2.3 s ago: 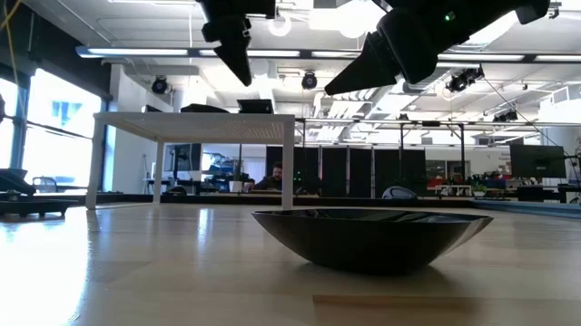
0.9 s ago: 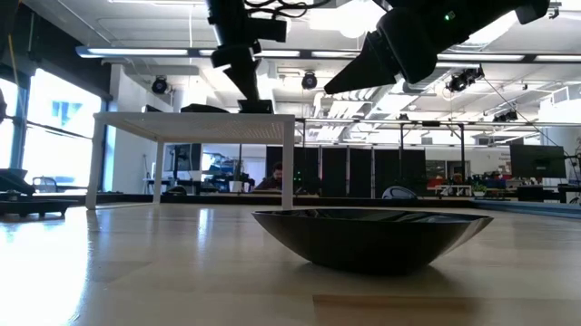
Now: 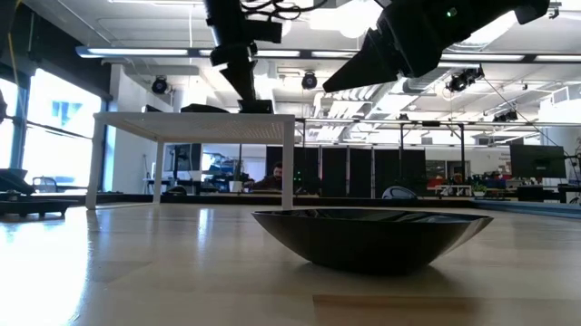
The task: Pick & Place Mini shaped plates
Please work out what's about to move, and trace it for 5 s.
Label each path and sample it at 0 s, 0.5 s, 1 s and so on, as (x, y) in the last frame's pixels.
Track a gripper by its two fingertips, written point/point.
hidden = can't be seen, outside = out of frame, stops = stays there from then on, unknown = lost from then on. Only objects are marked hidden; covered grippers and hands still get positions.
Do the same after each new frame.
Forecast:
robot's left gripper: (253, 103)/(251, 106) (255, 104)/(254, 106) (253, 101)/(253, 101) (254, 99)/(254, 99) (253, 104)/(253, 106) (259, 92)/(259, 92) (260, 40)/(260, 39) (246, 36)/(246, 35) (234, 33)/(234, 32) (233, 38)/(233, 38) (233, 40)/(233, 40)
robot's right gripper: (324, 90)/(325, 90) (324, 90)/(325, 90) (324, 90)/(325, 90) (324, 90)/(325, 90) (324, 90)/(325, 89) (323, 88)/(324, 88) (322, 82)/(322, 82) (423, 122)/(423, 122) outside outside outside

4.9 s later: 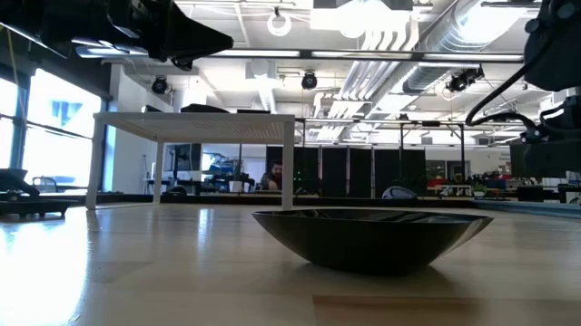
black teardrop mini plate: hidden (574, 192) (397, 174) (300, 195) (286, 202) (276, 210) stops
robot's left gripper: (233, 40)/(233, 40) (233, 41)/(233, 40) (235, 45)/(235, 44) (235, 46)/(235, 45) (235, 44)/(235, 43) (235, 45)/(234, 44) (231, 39)/(231, 38) (234, 79)/(234, 78) (236, 148)/(250, 137) (253, 197)/(268, 188) (252, 202)/(268, 194)
robot's right gripper: outside outside (381, 164)/(382, 164) (288, 185)/(289, 185) (275, 190)/(281, 193) (279, 162)/(292, 169) (320, 160)/(322, 161) (397, 138)/(397, 138) (415, 132)/(415, 133) (417, 127)/(417, 127) (417, 127)/(417, 127)

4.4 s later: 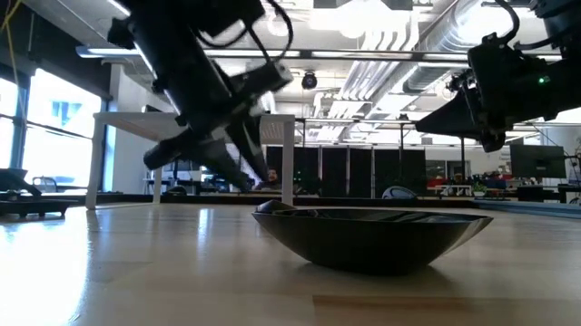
black teardrop mini plate: (276, 210) (276, 210) (276, 210) (275, 209) (272, 205) (222, 138) (171, 73) (159, 81) (153, 88) (154, 96) (152, 106)
robot's left gripper: (253, 188)/(269, 179) (251, 203)/(266, 195) (249, 204)/(264, 197) (252, 225)/(267, 219) (258, 216)/(259, 215) (218, 117)/(218, 117) (157, 72)/(157, 72) (135, 74)/(135, 74) (143, 85)/(143, 85) (148, 99)/(149, 99) (147, 106)/(147, 105)

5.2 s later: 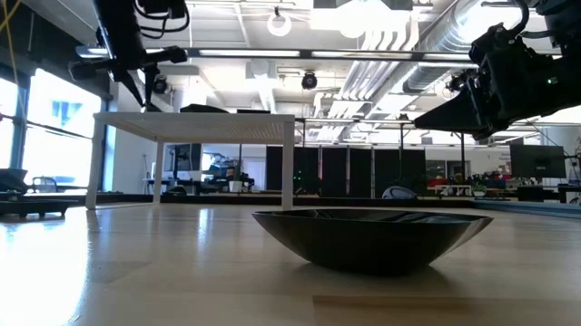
black square mini plate: (42, 207) (42, 207) (42, 207) (42, 207) (42, 207) (42, 207) (42, 207) (51, 202) (117, 132) (211, 52) (251, 82)
robot's left gripper: (146, 107)/(149, 106) (137, 97)/(150, 95) (158, 81)/(161, 80) (135, 66)/(135, 65) (91, 120)/(91, 121) (36, 180)/(41, 183) (41, 204)/(49, 207) (38, 208)/(39, 209) (102, 136)/(102, 136) (221, 26)/(221, 26) (255, 74)/(255, 74)
robot's right gripper: (415, 124)/(415, 124) (415, 123)/(415, 123) (415, 123)/(415, 123) (413, 116)/(413, 116) (409, 93)/(409, 93) stops

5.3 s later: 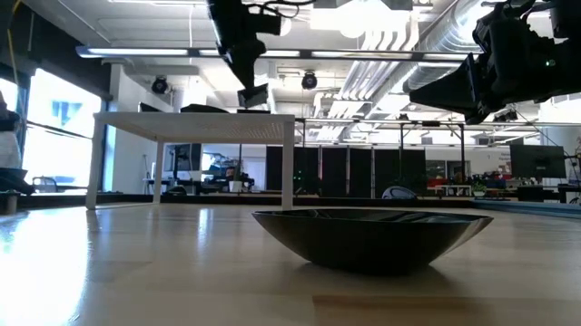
black square mini plate: (253, 96) (254, 101) (253, 110) stops
black round mini bowl: (372, 239) (372, 239) (372, 239) (372, 239) (372, 239) (372, 239) (372, 239) (372, 239) (372, 239) (373, 239) (301, 174)
robot's left gripper: (252, 91)/(252, 91) (253, 99)/(253, 99) (252, 105)/(253, 107) (257, 82)/(259, 83) (297, 60)/(297, 60) (244, 33)/(243, 33) (197, 53)/(196, 53) (188, 51)/(187, 51) (187, 55)/(187, 55) (186, 59)/(186, 59) (194, 67)/(194, 67)
robot's right gripper: (410, 97)/(410, 97) (410, 97)/(410, 97) (410, 96)/(410, 96) (410, 96)/(410, 96) (410, 93)/(410, 93) (378, 79)/(378, 79) (369, 108)/(370, 117) (427, 187)/(424, 199) (373, 194)/(372, 210) (368, 217)/(368, 221) (316, 174)/(316, 174)

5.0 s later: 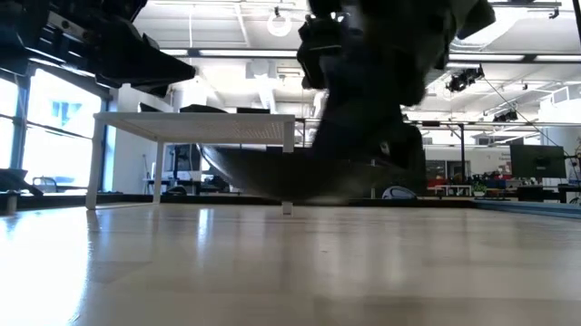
black round mini bowl: (301, 174) (237, 171) (213, 175) (212, 203) (211, 208) (211, 208) (211, 208) (211, 208) (211, 208) (211, 208) (204, 205)
robot's left gripper: (194, 67)/(194, 67) (191, 72)/(191, 72) (190, 78)/(190, 77) (188, 81)/(188, 81) (178, 102)/(178, 102) (167, 133)/(167, 133) (161, 138)/(160, 132) (205, 170)/(196, 173) (200, 193)/(191, 200) (194, 199)/(193, 199) (199, 202)/(189, 209)
robot's right gripper: (316, 174)/(316, 174) (247, 164)/(247, 164) (248, 181)/(248, 181) (247, 191)/(251, 195) (239, 156)/(245, 162) (311, 123)/(311, 123) (343, 110)/(343, 110) (344, 98)/(344, 98) stops

